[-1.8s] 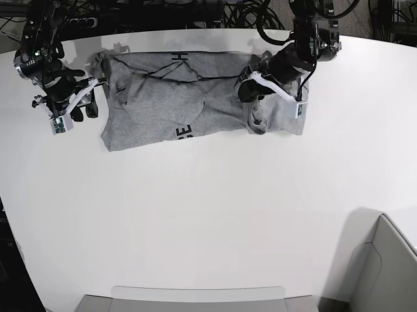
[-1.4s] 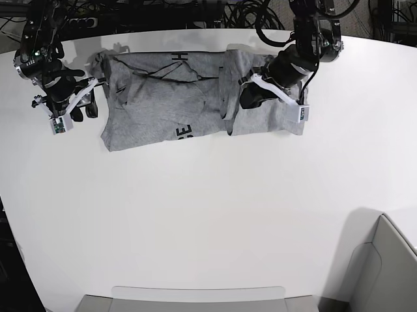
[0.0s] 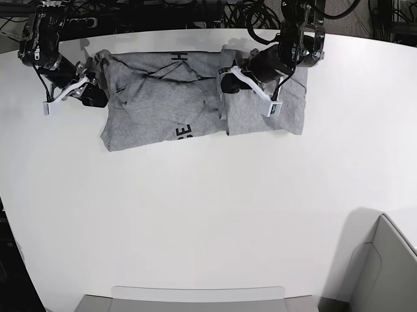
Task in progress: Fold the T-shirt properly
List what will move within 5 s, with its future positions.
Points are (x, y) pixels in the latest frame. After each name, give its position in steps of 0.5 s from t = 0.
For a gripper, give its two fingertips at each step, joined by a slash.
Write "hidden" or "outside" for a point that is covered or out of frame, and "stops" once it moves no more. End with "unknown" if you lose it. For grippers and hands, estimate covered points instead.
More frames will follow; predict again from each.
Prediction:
grey printed T-shirt: (199, 96) (201, 94) (199, 94) (181, 102) (162, 110) (167, 117) (192, 121) (210, 121) (226, 110) stops
robot's left gripper: (220, 86)/(220, 86) (220, 85)/(220, 85) (223, 84)/(223, 84) (224, 80)/(223, 80) (221, 86)/(221, 86) (298, 84)/(298, 84) (316, 84)/(316, 84) (315, 83)/(315, 83) (316, 87)/(316, 87) (316, 84)/(316, 84) (316, 92)/(316, 93)
robot's right gripper: (102, 106)/(95, 105) (127, 108)/(120, 108) (137, 103)/(130, 103) (144, 109)/(142, 109) (86, 127)/(84, 127) (100, 142)/(98, 142) (185, 147)/(183, 148) (223, 136)/(221, 138) (253, 110)/(248, 117) (267, 116)/(262, 125) (221, 146)/(219, 148)

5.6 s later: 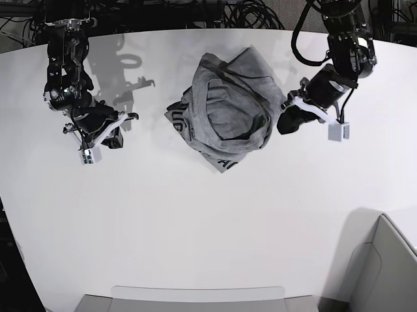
robot's left gripper: (278, 125)/(277, 125) (261, 111)/(257, 111) (252, 105)/(248, 105) (258, 107)/(257, 107) (269, 108)/(265, 108) (282, 111)/(277, 112) (269, 112)/(265, 113) (261, 92)/(256, 93) (262, 112)/(256, 114) (273, 126)/(263, 129) (285, 104)/(275, 107)
robot's right gripper: (118, 145)/(116, 145) (113, 138)/(111, 138) (113, 136)/(111, 136) (113, 139)/(112, 139) (114, 140)/(112, 141) (114, 140)/(113, 140) (122, 137)/(120, 138) (184, 126)/(183, 127) (183, 126)/(181, 127) (176, 125)/(174, 126) (174, 123)/(173, 124)

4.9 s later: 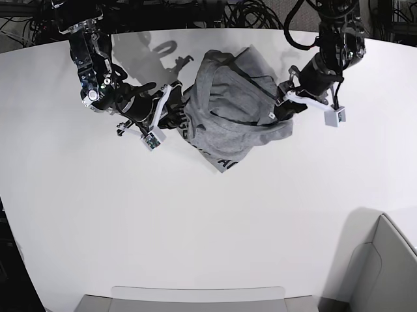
grey printed T-shirt: (233, 109) (233, 109) (233, 109) (246, 109) (256, 109) (259, 108) (260, 111) (262, 117) (266, 137) (268, 155) (267, 156)
robot's left gripper: (283, 110)/(273, 114) (289, 103)/(280, 108) (276, 109)/(266, 113) (283, 114)/(283, 115) (300, 105)/(300, 106) (330, 104)/(326, 108) (261, 111)/(260, 112) (265, 64)/(265, 64) (299, 125)/(299, 125) (296, 192)/(296, 192) (227, 148)/(227, 148)
robot's right gripper: (174, 124)/(173, 125) (174, 124)/(173, 125) (174, 124)/(173, 125) (173, 124)/(172, 125) (169, 127)/(168, 128) (169, 127)/(168, 128) (141, 145)/(140, 145) (142, 146)/(140, 147) (146, 144)/(144, 144) (135, 140)/(133, 140) (102, 150)/(100, 151)

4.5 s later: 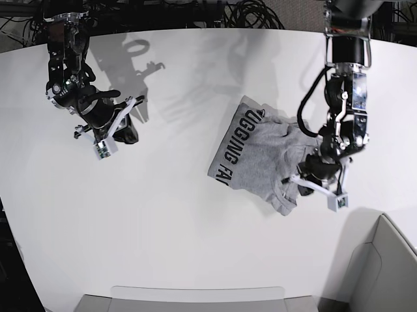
grey printed T-shirt: (268, 155) (267, 156) (303, 152) (338, 147) (352, 146) (352, 145) (348, 144) (344, 141) (340, 138) stops
robot's left gripper: (296, 192)/(296, 192) (227, 148)/(227, 148) (261, 116)/(260, 116) (342, 103)/(341, 103) (328, 143)/(328, 143) (367, 159)/(366, 159) (342, 140)/(341, 140) (362, 186)/(362, 186) (350, 123)/(350, 123) (348, 47)/(347, 47) (341, 1)/(341, 1)
robot's right gripper: (135, 140)/(133, 140) (102, 150)/(100, 151) (104, 149)/(102, 149) (119, 141)/(117, 141) (136, 139)/(135, 140) (135, 134)/(133, 135) (135, 136)/(133, 137) (135, 162)/(134, 163) (138, 110)/(137, 111) (125, 42)/(124, 43) outside

